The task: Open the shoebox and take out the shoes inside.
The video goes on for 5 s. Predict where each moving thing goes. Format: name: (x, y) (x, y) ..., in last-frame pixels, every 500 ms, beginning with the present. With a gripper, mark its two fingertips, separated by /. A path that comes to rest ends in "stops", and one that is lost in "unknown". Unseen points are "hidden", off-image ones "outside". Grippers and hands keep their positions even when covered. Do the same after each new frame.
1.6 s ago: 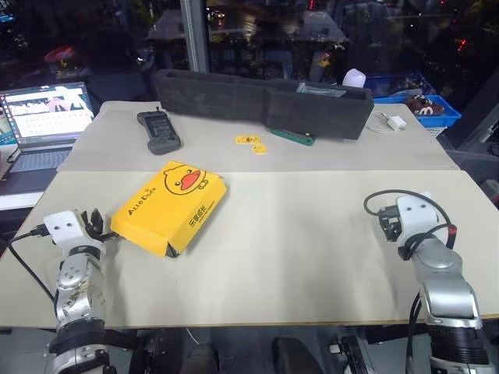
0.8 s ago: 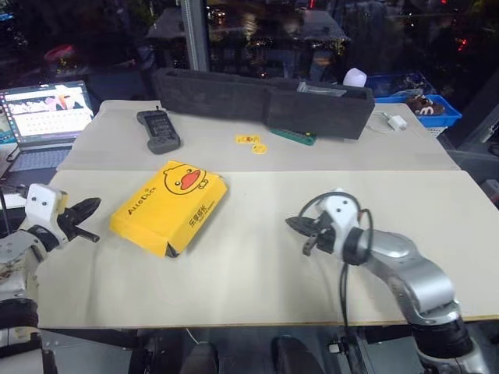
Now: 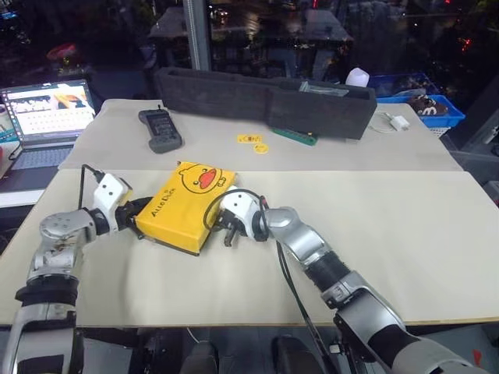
yellow duck shoebox: (186, 207) (215, 207) (245, 206) (254, 204) (253, 205) (253, 209) (250, 205) (240, 202) (223, 206) (217, 206) (216, 206)
left gripper: (157, 196)/(158, 199) (186, 200)/(186, 203) (214, 203)/(214, 206) (217, 222)/(217, 225) (216, 220)/(216, 223) (175, 233)/(175, 236) (184, 256)/(185, 259) (190, 260)/(191, 263) (191, 260)/(192, 263) (196, 259)/(197, 263) (197, 262)/(198, 265)
right gripper: (204, 217)/(205, 215) (237, 216)/(238, 214) (271, 215)/(271, 212) (285, 210)/(285, 208) (288, 213)/(289, 211) (303, 217)/(304, 214) (278, 208)/(279, 205) (250, 149)/(251, 145) (210, 92)/(215, 86) (240, 171)/(251, 153) (250, 211)/(241, 177)

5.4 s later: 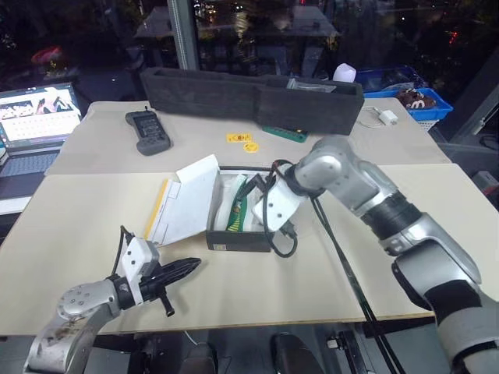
yellow duck shoebox: (215, 206) (221, 205) (219, 206) (203, 205) (203, 205) (203, 205) (198, 205) (194, 205) (194, 205) (193, 204) (192, 202)
green children's shoe: (250, 207) (257, 206) (253, 207) (221, 192) (252, 132) (345, 153) (348, 169) (351, 185) (355, 186) stops
green children's shoe: (232, 203) (238, 203) (235, 204) (212, 203) (216, 202) (216, 202) (212, 203) (208, 203) (208, 203) (205, 202) (198, 199)
left gripper: (200, 259)/(201, 262) (203, 259)/(203, 262) (203, 259)/(204, 263) (207, 253)/(207, 256) stops
right gripper: (258, 221)/(237, 198) (265, 216)/(239, 212) (269, 212)/(253, 217) (234, 204)/(223, 196) (255, 146)/(246, 134) (338, 164)/(335, 154) (321, 185)/(331, 173) (304, 206)/(327, 191) (245, 219)/(236, 189) (217, 221)/(194, 195) (208, 213)/(191, 194)

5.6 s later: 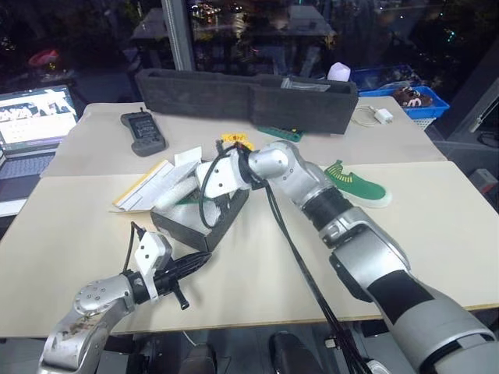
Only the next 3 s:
green children's shoe: (189, 195) (242, 89) (334, 160) (348, 190) (349, 205) (352, 209) (352, 210)
left gripper: (211, 252)/(211, 256) (212, 254)/(213, 257) (214, 255)/(214, 258) (214, 255)/(214, 258) (213, 254)/(213, 257) (205, 255)/(206, 258) (144, 249)/(146, 251)
right gripper: (196, 203)/(186, 194) (254, 90)/(249, 93) (345, 156)/(340, 158) (367, 189)/(356, 192) (366, 207)/(356, 207) (369, 216)/(363, 212) (374, 231)/(369, 230)

